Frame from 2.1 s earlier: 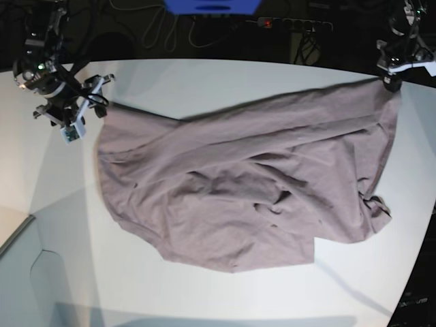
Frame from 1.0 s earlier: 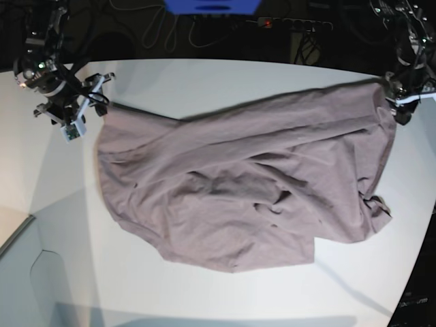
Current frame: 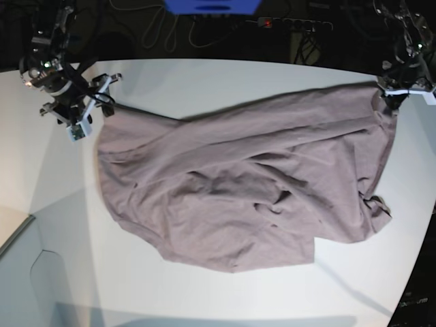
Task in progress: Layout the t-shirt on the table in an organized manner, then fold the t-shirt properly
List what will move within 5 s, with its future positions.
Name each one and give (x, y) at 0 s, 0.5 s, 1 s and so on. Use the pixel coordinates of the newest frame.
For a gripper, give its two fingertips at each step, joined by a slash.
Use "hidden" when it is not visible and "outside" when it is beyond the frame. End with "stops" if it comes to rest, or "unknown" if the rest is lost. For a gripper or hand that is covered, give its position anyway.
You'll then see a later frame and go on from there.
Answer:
mauve t-shirt: (252, 177) (252, 177) (252, 177) (253, 176) (253, 176) (249, 174) (244, 177) (256, 220) (227, 293) (180, 309) (210, 260)
robot's left gripper: (403, 93)/(393, 104) (399, 94)/(394, 99) (390, 92)/(390, 93) (403, 88)/(402, 88) (404, 88)/(403, 89) (411, 92)/(411, 93) (422, 113)/(421, 113) (405, 265)/(404, 266) outside outside (385, 291)/(384, 291)
robot's right gripper: (111, 113)/(93, 120) (111, 113)/(92, 120) (97, 129)/(78, 134) (104, 133)/(83, 138) (123, 123)/(102, 129) (126, 113)/(125, 114) (86, 119)/(85, 119) (80, 258)/(78, 258) outside outside (76, 251)/(75, 251)

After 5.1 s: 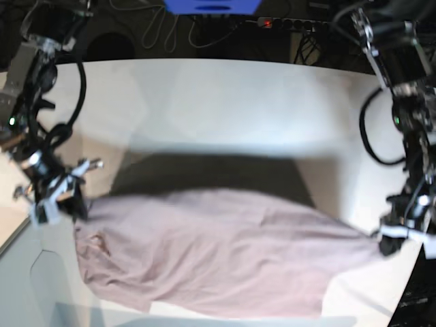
mauve t-shirt: (214, 253) (218, 221) (225, 193) (229, 173) (228, 170) (228, 170) (228, 170) (227, 170) (226, 170) (224, 170) (221, 172)
robot's left gripper: (388, 265)/(387, 265) (392, 154)/(391, 155) (399, 110)/(398, 110) (408, 106)/(408, 107) stops
robot's right gripper: (82, 226)/(81, 227) (109, 127)/(108, 127) (95, 98)/(94, 98) (99, 85)/(98, 85) (82, 86)/(66, 89) (73, 145)/(58, 145) (93, 170)/(78, 169) (100, 174)/(93, 173) (83, 174)/(82, 174) (73, 182)/(72, 182) (66, 193)/(64, 193)

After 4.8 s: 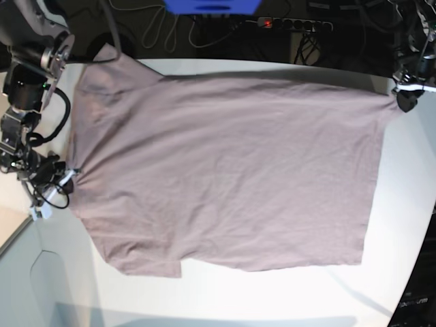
mauve t-shirt: (222, 170) (219, 174) (219, 174) (219, 174) (219, 175) (220, 182) (221, 189) (222, 196) (224, 203) stops
robot's left gripper: (406, 108)/(406, 108) (406, 108)/(406, 109) (406, 111)/(405, 112) (405, 111)/(404, 112) (405, 111)/(404, 112) (405, 111)/(404, 112) (405, 113)/(405, 114) (413, 152)/(412, 152) (405, 179)/(404, 180) (404, 203)/(404, 203) (399, 201)/(398, 202)
robot's right gripper: (71, 189)/(70, 189) (68, 192)/(52, 192) (74, 136)/(53, 138) (100, 82)/(78, 85) (106, 70)/(85, 72) (105, 68)/(97, 68) (81, 104)/(79, 105) (87, 150)/(86, 150) (90, 189)/(89, 189) (90, 198)/(89, 199) (109, 205)/(108, 206)

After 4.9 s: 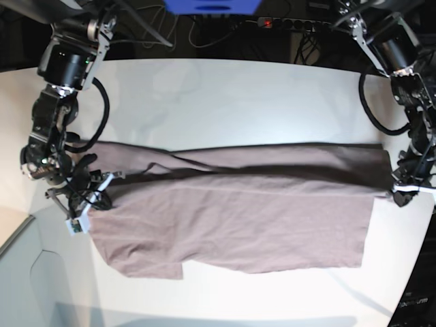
mauve t-shirt: (224, 206) (224, 206) (224, 206) (224, 206) (224, 206) (224, 206) (224, 206) (224, 206) (224, 206) (225, 204) (225, 187)
robot's left gripper: (401, 203)/(401, 203) (399, 199)/(384, 210) (407, 171)/(390, 184) (411, 160)/(395, 174) (403, 157)/(388, 171) (395, 148)/(380, 161) (384, 149)/(370, 163) (379, 155)/(368, 164) (371, 156)/(370, 157) (373, 155)/(373, 156) (380, 144)/(380, 145)
robot's right gripper: (106, 205)/(105, 205) (117, 201)/(98, 206) (85, 211)/(66, 209) (56, 210)/(38, 201) (73, 194)/(55, 188) (75, 192)/(57, 186) (76, 187)/(57, 180) (94, 167)/(75, 162) (90, 165)/(71, 160) (87, 161)/(82, 160) (80, 136)/(77, 136)

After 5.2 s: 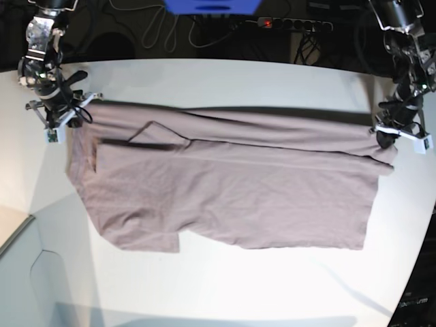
mauve t-shirt: (223, 176) (219, 153) (218, 148) stops
robot's left gripper: (385, 143)/(384, 143) (376, 107)/(375, 107) (376, 105)/(375, 106) (382, 100)/(372, 109) (406, 119)/(395, 127) (401, 115)/(388, 126) (394, 130)/(381, 142) (389, 129)/(377, 142) (384, 136)/(382, 139) (384, 143)/(383, 143) (383, 142)/(383, 143)
robot's right gripper: (78, 125)/(75, 125) (72, 102)/(69, 102) (71, 97)/(68, 97) (72, 97)/(67, 97) (54, 114)/(35, 111) (91, 123)/(70, 124) (97, 121)/(76, 123) (97, 122)/(76, 124) (97, 122)/(76, 124) (110, 124)/(88, 128) (98, 127)/(77, 130)

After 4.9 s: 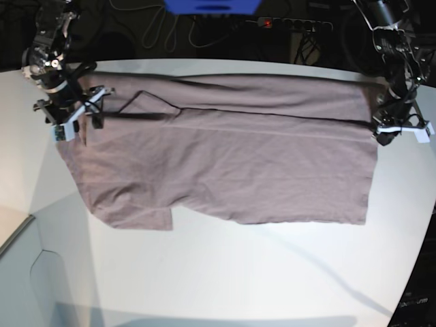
robot's left gripper: (383, 142)/(383, 143) (384, 142)/(383, 143) (384, 143)/(383, 144) (384, 147)/(384, 148) (385, 154)/(385, 155) (393, 165)/(368, 185) (390, 186)/(360, 203) (379, 187)/(347, 200) (380, 192)/(348, 205) (375, 197)/(341, 206) (375, 198)/(341, 207)
robot's right gripper: (101, 125)/(80, 128) (102, 122)/(82, 124) (92, 134)/(91, 134) (89, 160)/(88, 161) (92, 183)/(92, 183) (96, 198)/(77, 200) (92, 203)/(76, 204) (82, 194)/(67, 191) (89, 198)/(74, 194) stops

